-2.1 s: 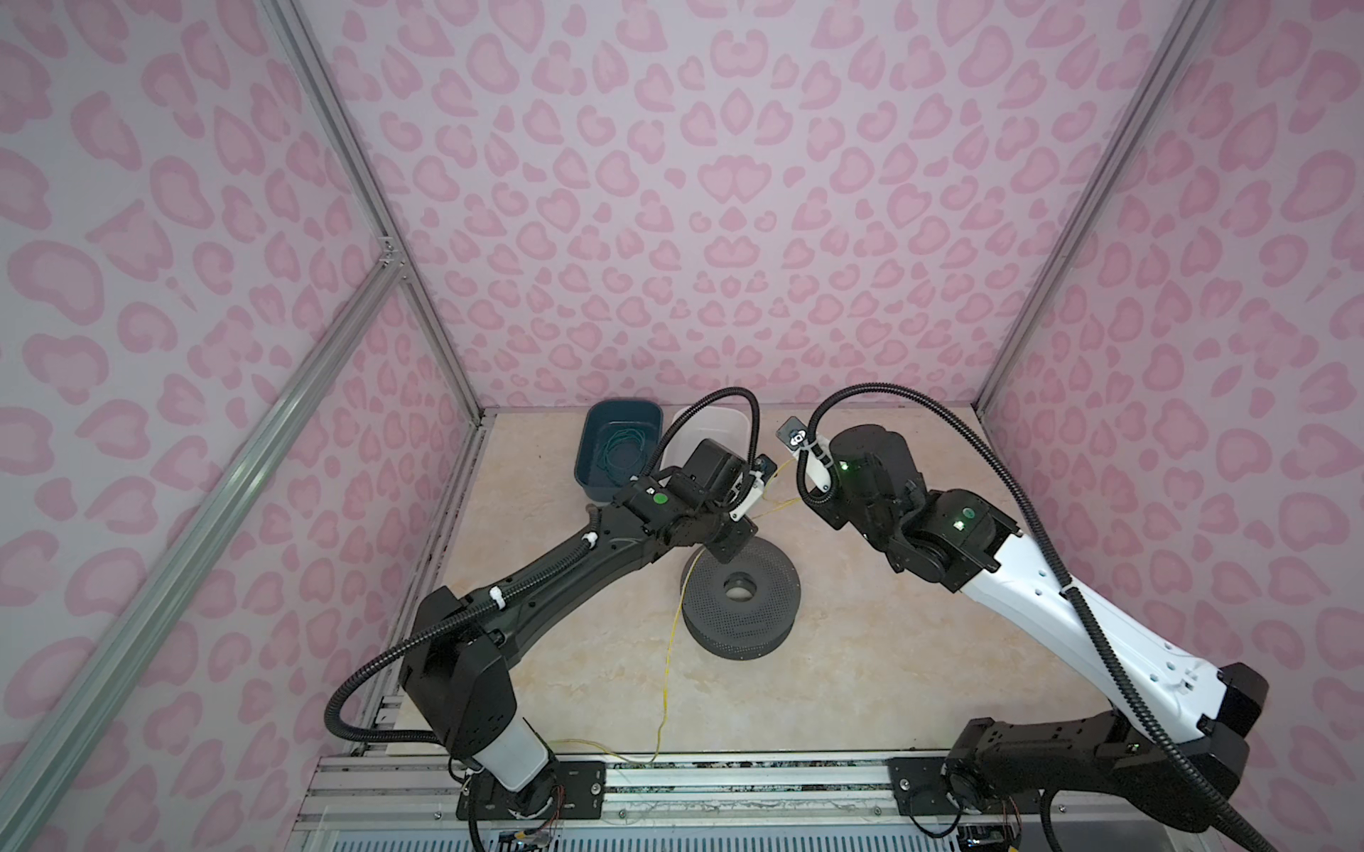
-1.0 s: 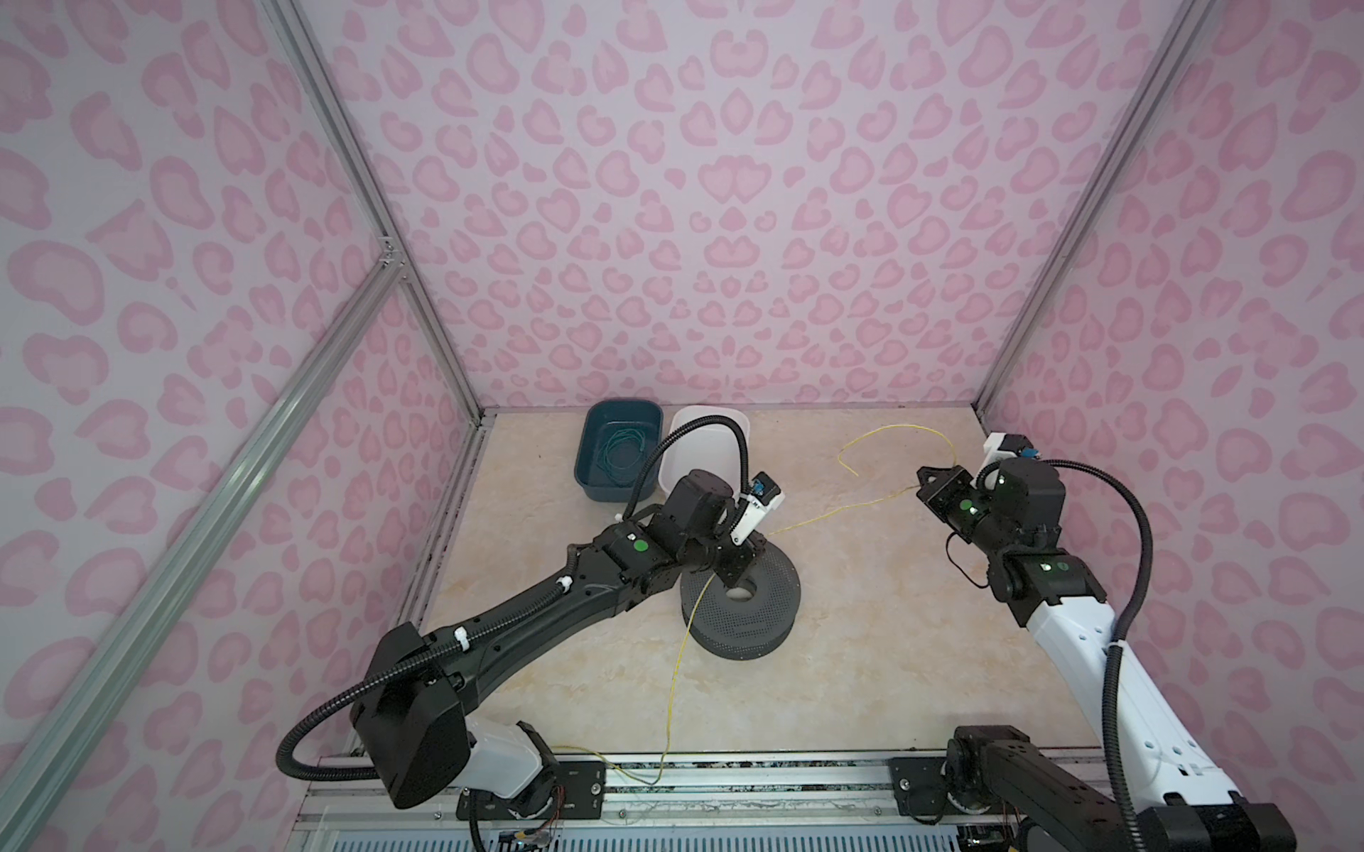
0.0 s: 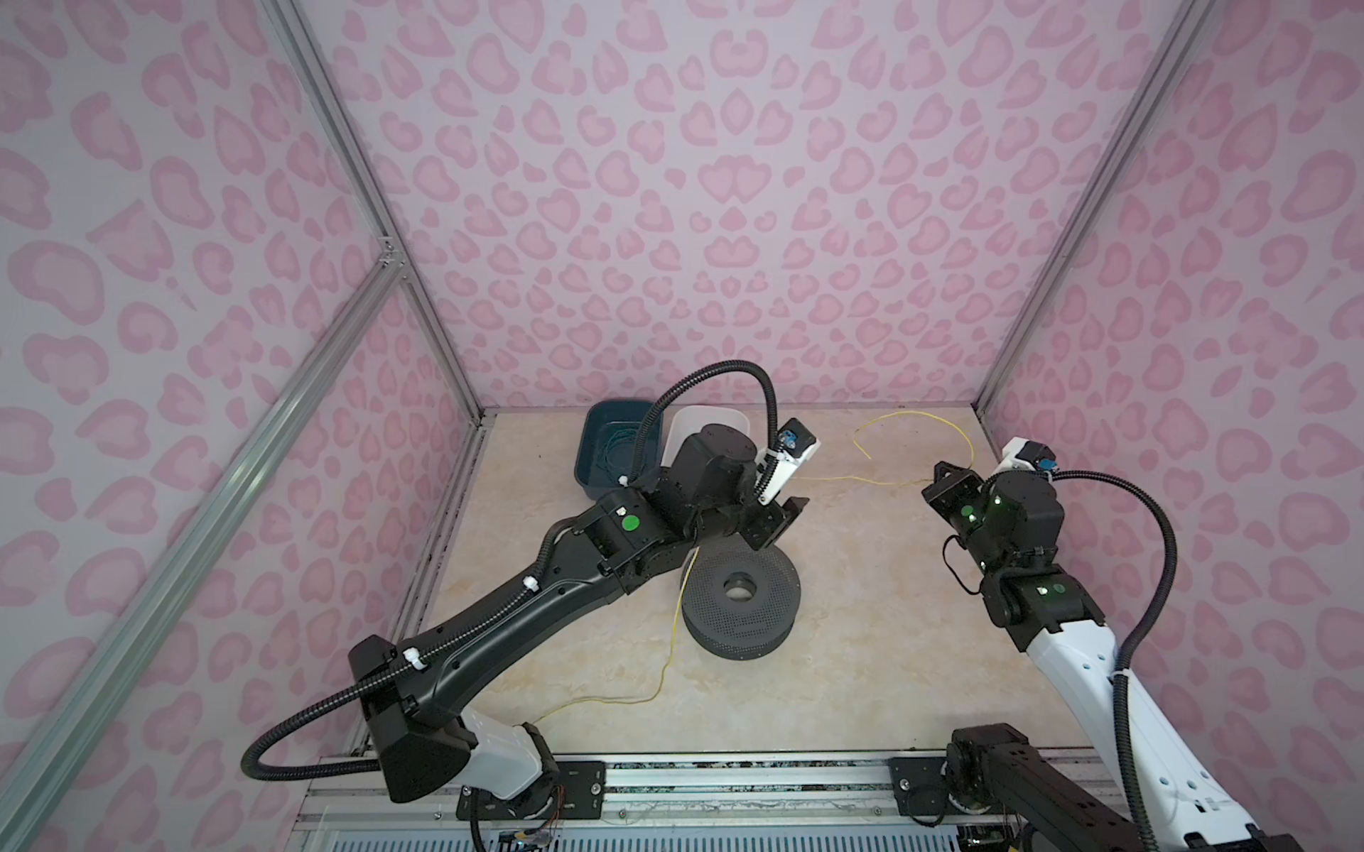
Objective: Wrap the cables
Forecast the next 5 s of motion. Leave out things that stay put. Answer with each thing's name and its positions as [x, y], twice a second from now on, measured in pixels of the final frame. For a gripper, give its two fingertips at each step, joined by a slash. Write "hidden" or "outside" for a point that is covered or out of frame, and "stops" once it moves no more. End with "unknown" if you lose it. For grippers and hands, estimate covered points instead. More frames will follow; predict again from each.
yellow cable: [699, 545] [704, 557] [709, 568] [714, 579] [692, 597] [670, 615] [656, 628] [654, 632] [653, 635] [694, 601] [727, 573]
robot's left gripper: [779, 470]/[807, 503] [859, 490]/[878, 525] [852, 498]/[857, 506] [840, 507]/[841, 509] [795, 529]/[796, 531] [782, 538]/[782, 540] stops
robot's right gripper: [938, 465]/[938, 465] [911, 470]/[911, 471] [905, 481]/[906, 482] [894, 478]/[902, 486] [860, 443]/[884, 441] [810, 466]/[838, 443] [804, 494]/[826, 469] [798, 484]/[816, 463] [808, 466]/[810, 464] [888, 451]/[889, 450] [937, 465]/[937, 466]

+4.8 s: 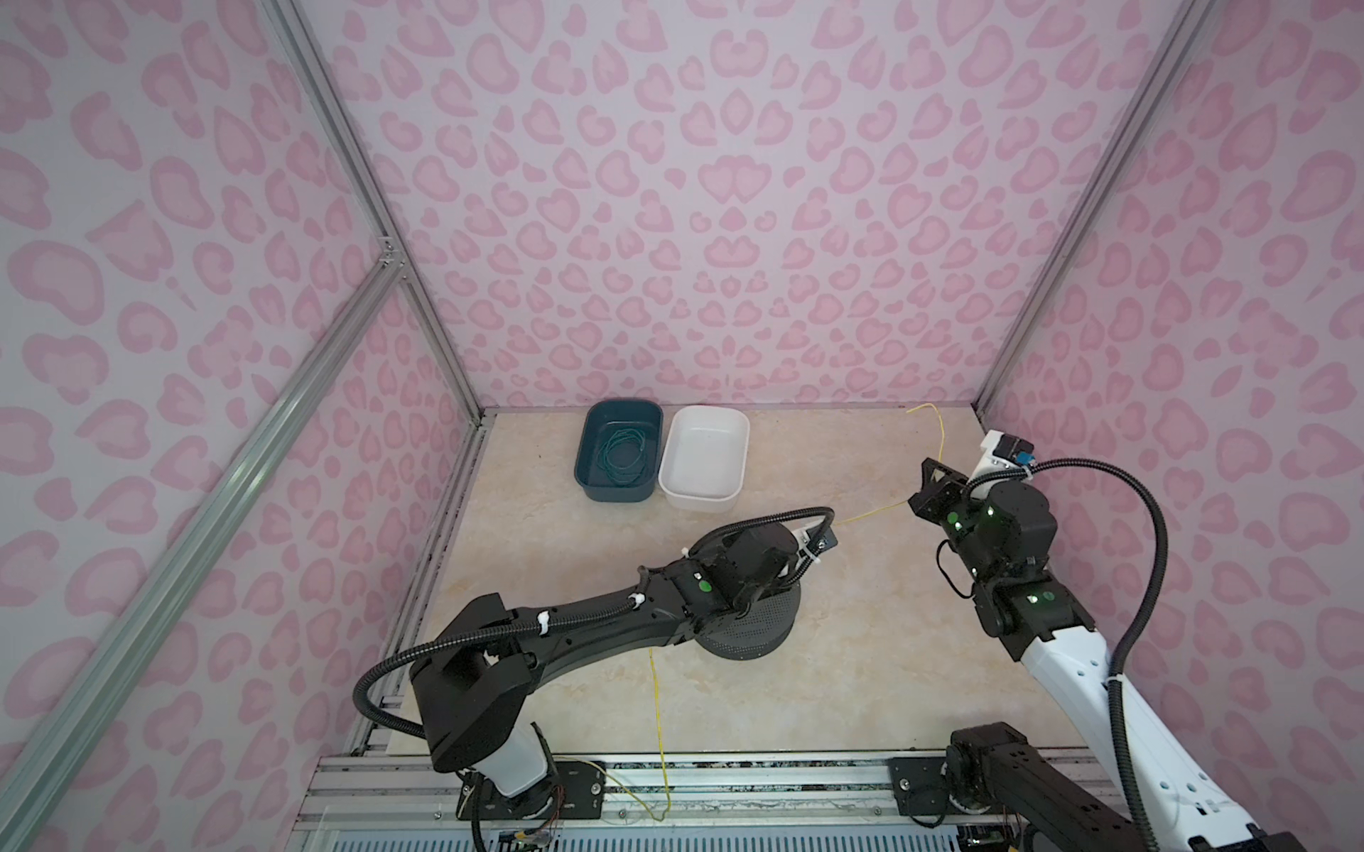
yellow cable: [725, 575] [731, 570] [720, 559] [682, 541] [686, 545] [686, 539] [668, 521] [637, 508] [631, 518] stops
robot's left gripper: [775, 537]/[776, 538] [779, 539]/[780, 541] [772, 495]/[794, 527] [866, 499]/[883, 533] [891, 517]/[903, 537] [899, 523]/[899, 524] [846, 530]/[847, 532] [792, 545]/[792, 547] [778, 548]/[778, 550] stops
robot's right gripper: [928, 461]/[929, 461] [941, 460]/[942, 461] [948, 462]/[948, 462] [923, 469]/[923, 469] [911, 479]/[912, 480] [911, 482]/[911, 482] [930, 457]/[946, 466] [838, 467]/[869, 459] [814, 488]/[844, 471] [806, 474]/[824, 465] [827, 459]/[828, 459]

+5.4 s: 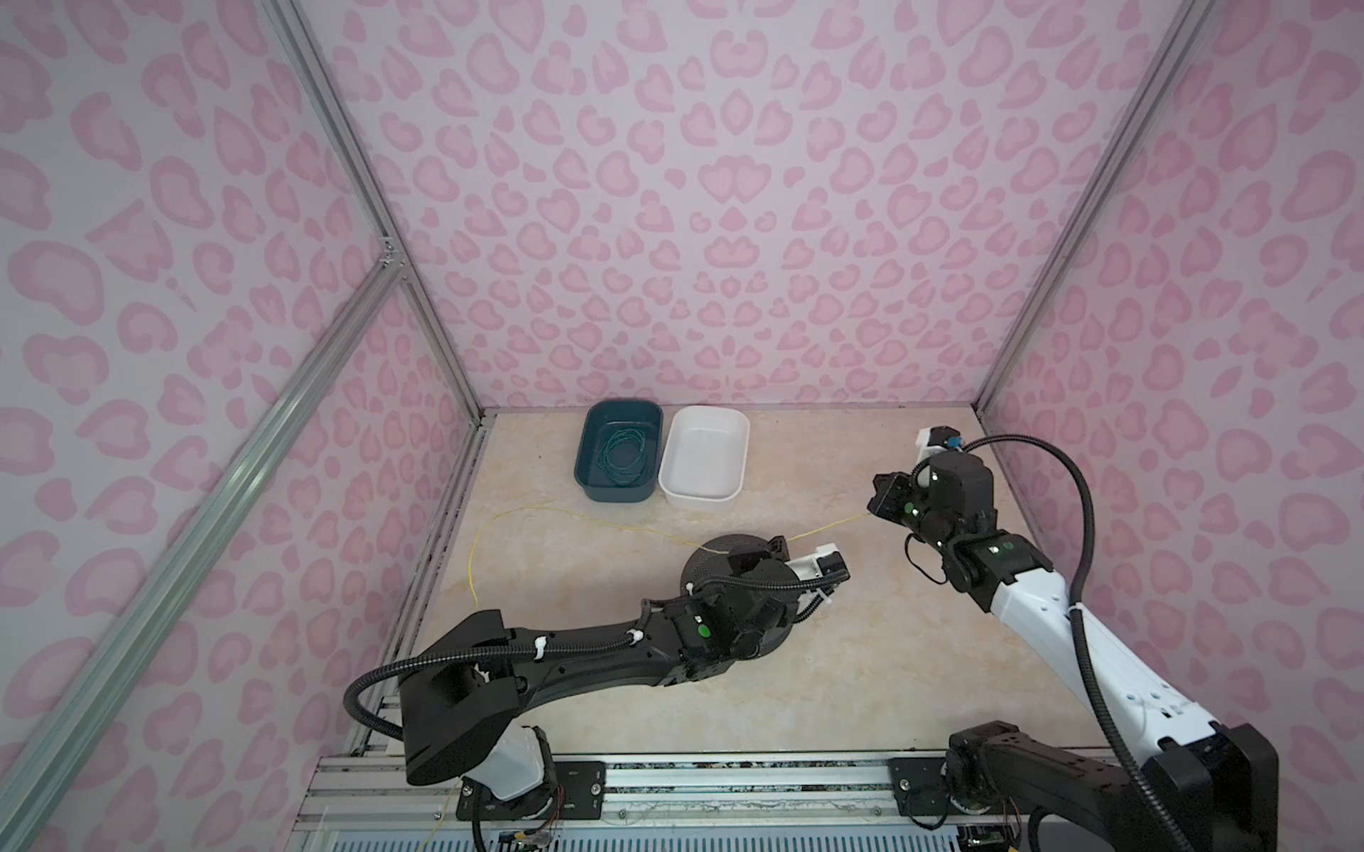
yellow cable: [639, 524] [656, 554] [639, 558] [635, 552] [635, 553] [635, 550] [635, 547] [635, 548] [636, 553] [654, 549] [683, 519]
robot's left gripper: [779, 537]/[780, 539] [772, 548]/[773, 549] [772, 544]/[773, 546] [779, 533]/[780, 535] [789, 532]/[790, 534] [787, 523]/[799, 540] [573, 504]/[631, 507] [494, 588]/[530, 544] [496, 587]/[518, 537] [485, 569]/[494, 548] [505, 524]/[505, 523]
robot's right gripper: [878, 477]/[879, 478] [917, 451]/[918, 451] [838, 484]/[856, 495] [815, 512]/[821, 518] [815, 506]/[820, 511] [820, 501]/[820, 501] [829, 502]/[829, 502] [825, 503]/[826, 503] [822, 505]/[822, 505] [848, 496]/[848, 497] [919, 456]/[920, 457]

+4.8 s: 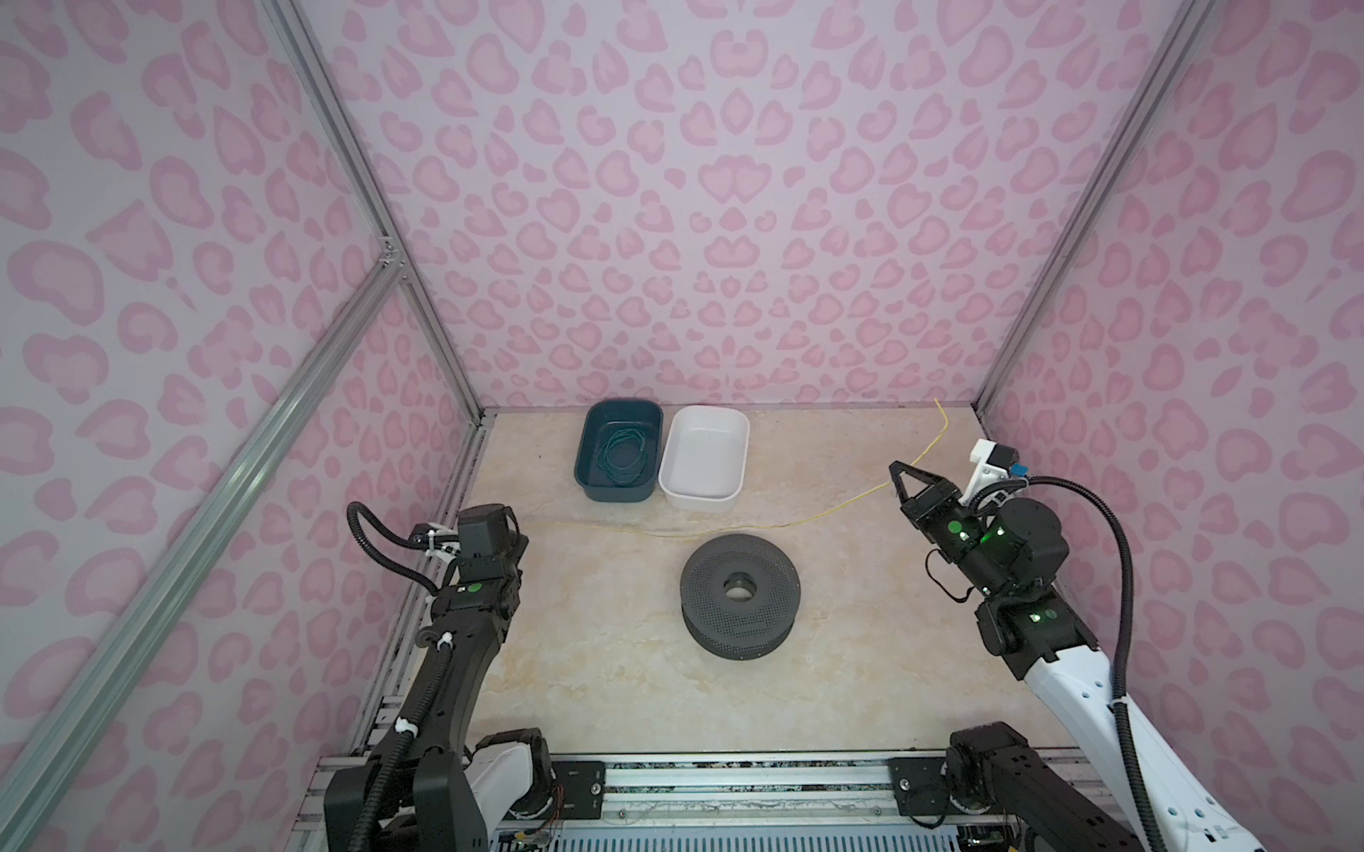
yellow cable: [682, 530] [686, 496] [694, 504] [695, 506] [697, 507] [724, 507] [752, 507] [797, 509] [831, 511] [831, 492] [831, 443]
white plastic tray: [705, 454] [705, 454] [705, 454] [705, 454] [706, 453] [712, 449] [718, 445] [726, 441] stops
robot's left gripper: [492, 546]/[492, 544] [555, 478]/[556, 478] [587, 480]/[602, 472] [539, 574]/[588, 544] [575, 564]/[595, 557] [590, 519]/[592, 518] [625, 476]/[627, 476] [669, 460]/[671, 460] [675, 464]/[677, 465] [643, 464]/[686, 466] [569, 523]/[617, 521]
robot's right gripper: [893, 464]/[893, 465] [942, 468]/[942, 469] [937, 498]/[937, 498] [936, 491]/[937, 493] [929, 489]/[931, 491] [940, 496]/[954, 515] [907, 503]/[926, 520] [702, 542]/[722, 531] [653, 513]/[661, 509] [670, 508]/[671, 508] [756, 459]/[756, 459]

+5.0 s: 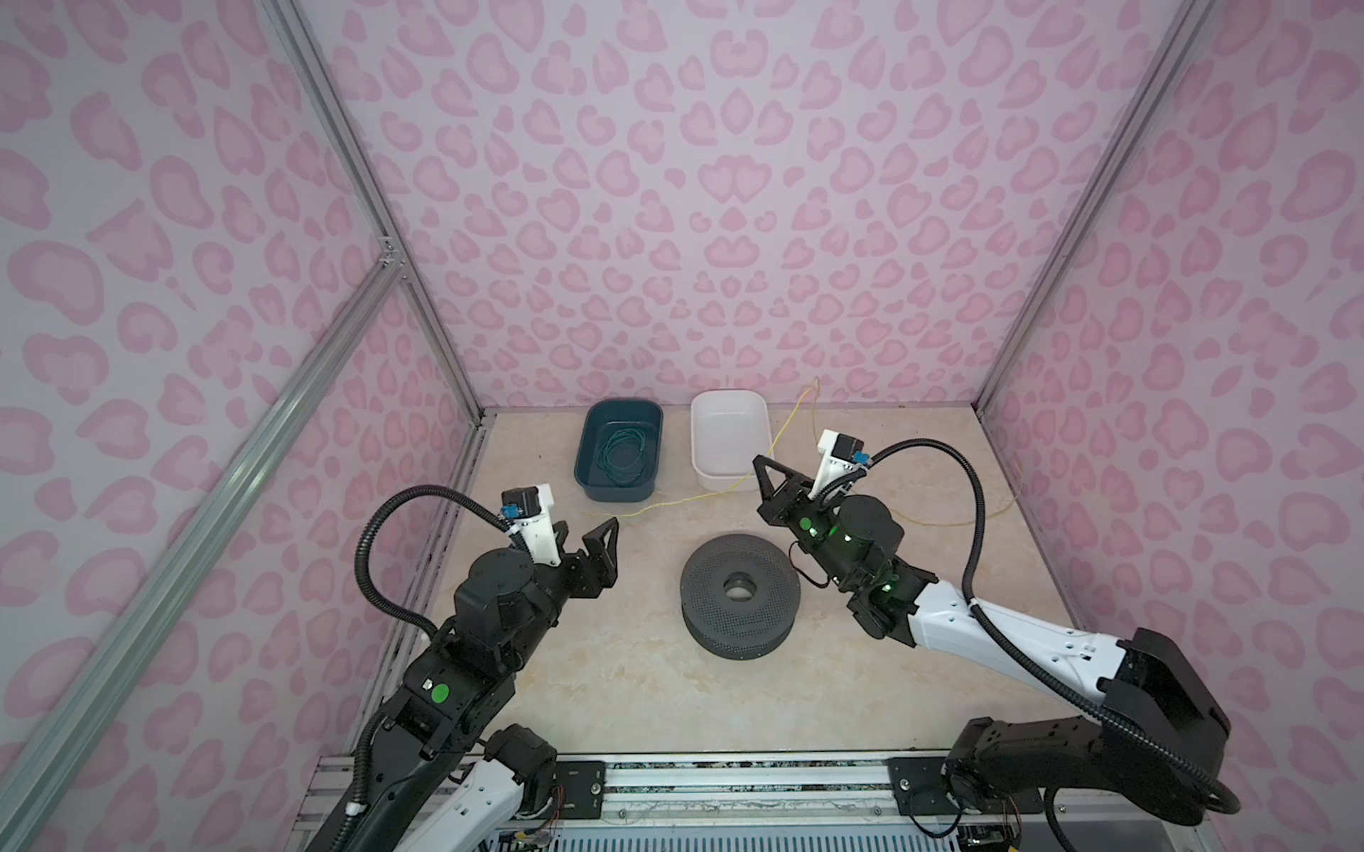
yellow cable: [831, 443] [849, 444] [843, 448] [839, 451] [817, 462] [805, 475] [809, 481] [812, 471] [814, 458] stops
robot's left gripper: [569, 523]/[617, 521] [613, 532]/[654, 535] [616, 491]/[654, 495] [628, 470]/[631, 470] [626, 451]/[628, 451] [635, 447]/[637, 448] [661, 456]/[662, 457] [668, 463]/[669, 463] [619, 483]/[656, 498] [641, 496]/[666, 505] [655, 472]/[670, 478]
robot's right gripper: [756, 459]/[756, 459] [800, 451]/[800, 452] [802, 462]/[802, 462] [797, 468]/[797, 468] [789, 468]/[793, 473] [759, 491]/[775, 504] [721, 482]/[727, 498] [725, 477]/[725, 478] [738, 470]/[738, 471] stops

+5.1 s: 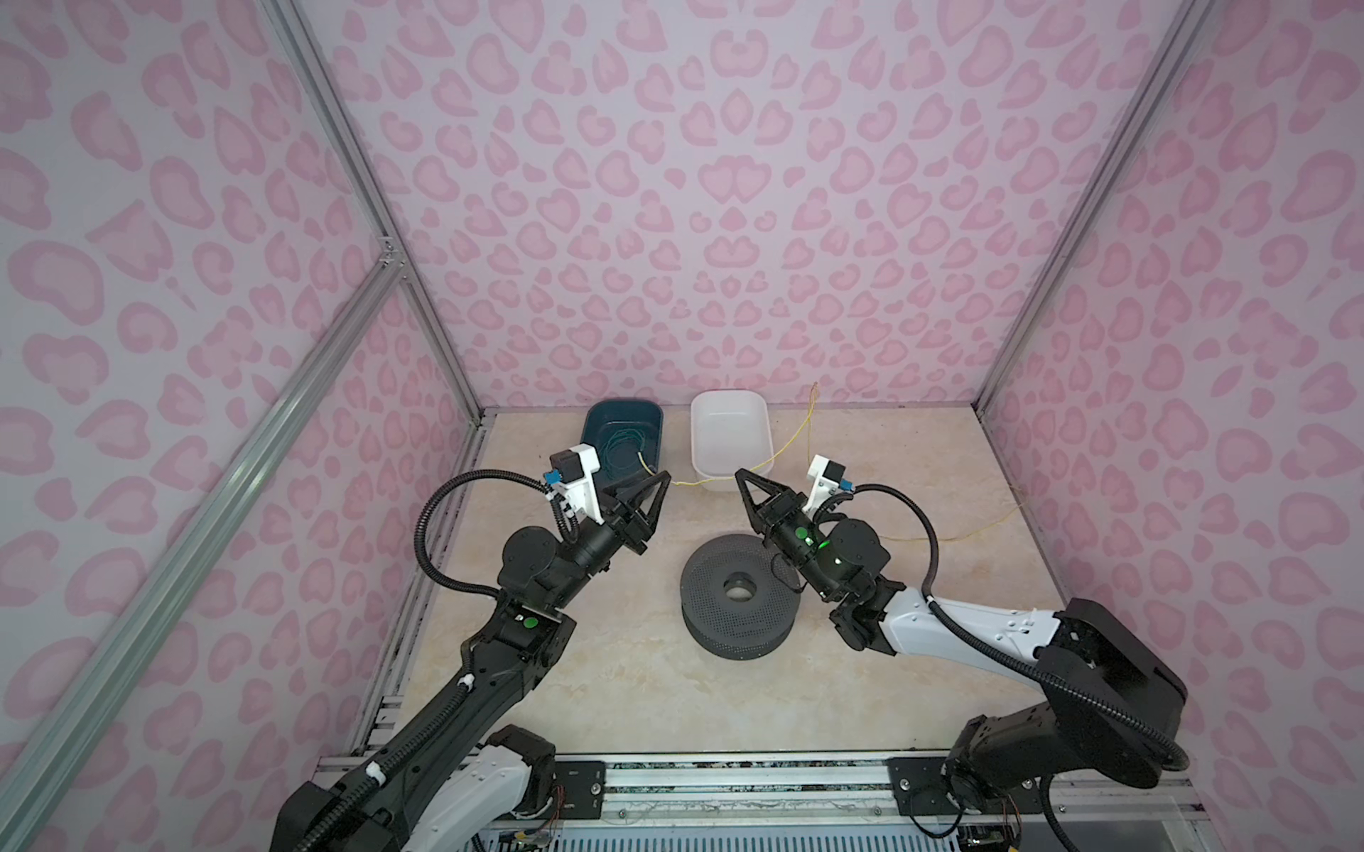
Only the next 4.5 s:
yellow cable: [814, 456] [817, 473] [819, 490] [822, 502] stops
dark grey spool: [740, 594] [740, 594] [740, 594] [740, 594] [740, 594] [740, 594] [738, 593] [744, 584] [787, 560] [782, 567]
robot's left gripper: [655, 470]/[668, 475] [654, 467]/[655, 468] [655, 452]/[657, 452] [666, 470]/[667, 470] [675, 476]/[677, 477] stops
robot's right gripper: [739, 472]/[739, 472] [731, 476]/[731, 481] [767, 525]/[777, 535] [841, 569]/[854, 578] [808, 604]/[828, 619] [788, 596]/[805, 611] [778, 586]/[785, 594] [772, 566]/[772, 567] [788, 544]/[789, 544] [762, 549]/[763, 549]

